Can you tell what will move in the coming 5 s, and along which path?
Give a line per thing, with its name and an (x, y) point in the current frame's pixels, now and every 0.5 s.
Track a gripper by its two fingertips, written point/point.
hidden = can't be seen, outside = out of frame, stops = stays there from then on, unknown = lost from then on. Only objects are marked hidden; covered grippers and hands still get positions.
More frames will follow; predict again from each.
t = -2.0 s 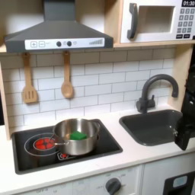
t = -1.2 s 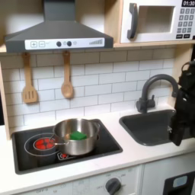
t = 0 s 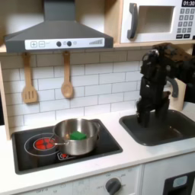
gripper: (143, 125)/(156, 118) (131, 124)/(144, 116) (122, 125)/(132, 116) (112, 127)/(120, 118) (106, 130)/(113, 120) (94, 133)/(101, 123) (84, 135)/(90, 125) (77, 138)/(83, 127) (73, 142)/(80, 131) (72, 144)/(79, 134) (76, 140)/(83, 131)

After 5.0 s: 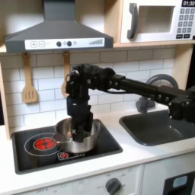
silver metal pot: (77, 135) (77, 135) (77, 135) (78, 135) (78, 135) (78, 135) (80, 135) (86, 134) (87, 134) (85, 133) (79, 130)
green block: (80, 136) hidden hidden hidden hidden hidden hidden (90, 137) (89, 136) (86, 135) (81, 133)
gripper: (76, 140)/(83, 131) (76, 142)/(82, 133) (75, 145)/(81, 136) (75, 145)/(82, 136) (75, 145)/(82, 136) (75, 145)/(81, 136) (76, 144)/(80, 138) (77, 145)/(78, 145) (77, 145)/(78, 145) (75, 142)/(75, 142) (69, 139)/(70, 139)

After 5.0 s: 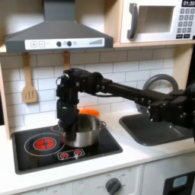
silver metal pot: (79, 130) (66, 132) (57, 134) (50, 137) (45, 138) (44, 139) stops
green block: (81, 133) (68, 135) (58, 136) (51, 139) (46, 140) (45, 141) stops
gripper: (69, 139)/(70, 139) (59, 141)/(59, 141) (48, 144)/(48, 144) (41, 147)/(41, 147) (34, 150)/(34, 150) (33, 152)/(34, 150) (30, 159)/(34, 150) (30, 160)/(35, 149) (30, 160)/(35, 150) (31, 160)/(36, 150) (32, 151)/(37, 141)

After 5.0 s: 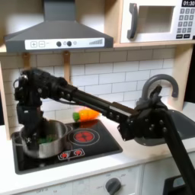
gripper: (32, 151)/(37, 141) (34, 138)/(42, 127) (41, 136)/(51, 125) (46, 139)/(59, 128) (57, 135)/(72, 127) (68, 129)/(83, 122) (83, 131)/(97, 124) (98, 134)/(113, 126) (108, 140)/(123, 132) (116, 143)/(130, 135) (113, 144)/(127, 136)

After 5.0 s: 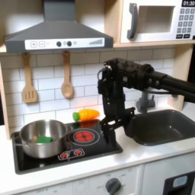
gripper: (113, 144)/(127, 136) (108, 142)/(122, 134) (105, 140)/(118, 132) (98, 136)/(111, 128) (94, 132)/(107, 125) (89, 131)/(101, 125) (89, 129)/(100, 123) (86, 124)/(98, 118) (83, 122)/(95, 115) (83, 121)/(94, 115) (86, 126)/(98, 119)

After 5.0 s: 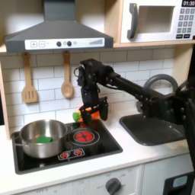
gripper: (86, 126)/(98, 119) (95, 132)/(107, 125) (103, 136)/(116, 128) (114, 140)/(127, 132) (114, 139)/(127, 130) (117, 132)/(130, 123) (122, 132)/(136, 121) (129, 133)/(142, 121) (136, 133)/(146, 119) (143, 133)/(150, 116) (150, 130)/(154, 111)

